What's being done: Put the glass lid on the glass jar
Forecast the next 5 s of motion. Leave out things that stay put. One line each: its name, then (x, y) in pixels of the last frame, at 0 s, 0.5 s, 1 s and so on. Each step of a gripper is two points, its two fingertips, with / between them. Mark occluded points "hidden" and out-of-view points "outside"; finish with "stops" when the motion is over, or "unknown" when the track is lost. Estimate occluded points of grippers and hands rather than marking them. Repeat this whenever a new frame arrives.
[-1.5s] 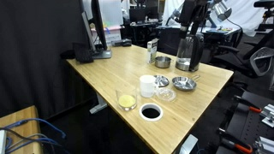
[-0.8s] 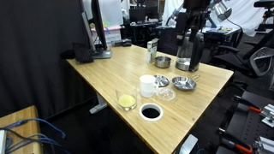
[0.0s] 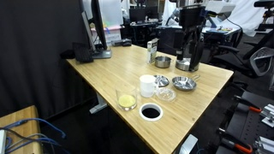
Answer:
clear glass lid: (166, 94) (166, 94) (166, 94) (166, 94) (166, 94) (166, 94) (166, 94) (166, 94) (165, 94) (167, 93) (175, 90)
gripper: (190, 54)/(180, 60) (184, 66)/(175, 74) (177, 75)/(169, 84) (178, 75)/(169, 84) (177, 80)/(166, 88) (175, 82)/(164, 89) (173, 85)/(162, 93) (171, 87)/(161, 95) (171, 90)/(163, 96) (168, 90)/(165, 93) (173, 89)/(169, 92)

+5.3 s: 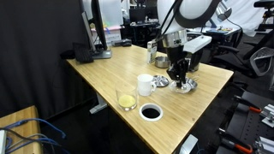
clear glass lid: (180, 87) (170, 73) (157, 67) (151, 66) (145, 67) (135, 71) (130, 78) (126, 83) (124, 84) stops
gripper: (182, 84)/(179, 87) (178, 68)/(175, 71) (159, 60)/(156, 64) (155, 61)/(152, 65) (152, 61)/(149, 65) (134, 67)/(131, 72) (130, 71)/(128, 76) (129, 77)/(126, 82) (127, 79)/(125, 84) stops

